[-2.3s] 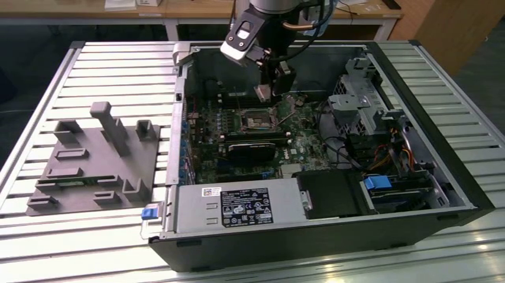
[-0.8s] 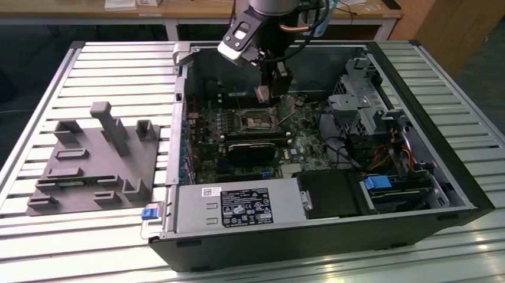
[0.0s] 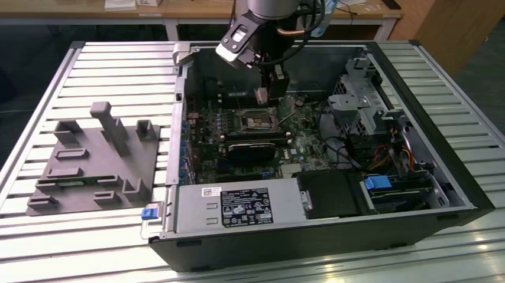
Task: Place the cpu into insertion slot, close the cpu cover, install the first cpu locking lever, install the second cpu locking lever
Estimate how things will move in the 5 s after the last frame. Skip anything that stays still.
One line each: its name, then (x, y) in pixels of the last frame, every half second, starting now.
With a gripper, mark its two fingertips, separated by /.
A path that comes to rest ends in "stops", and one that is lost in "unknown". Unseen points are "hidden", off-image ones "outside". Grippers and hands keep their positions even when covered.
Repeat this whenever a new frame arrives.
cpu chip: (264, 95) (264, 97) (262, 99) (261, 100) (261, 101) (260, 102) stops
gripper: (271, 111)/(267, 96) (270, 113)/(265, 98) (268, 114)/(264, 99) (267, 115)/(263, 100) (266, 116)/(262, 101) (265, 118)/(261, 103) stops

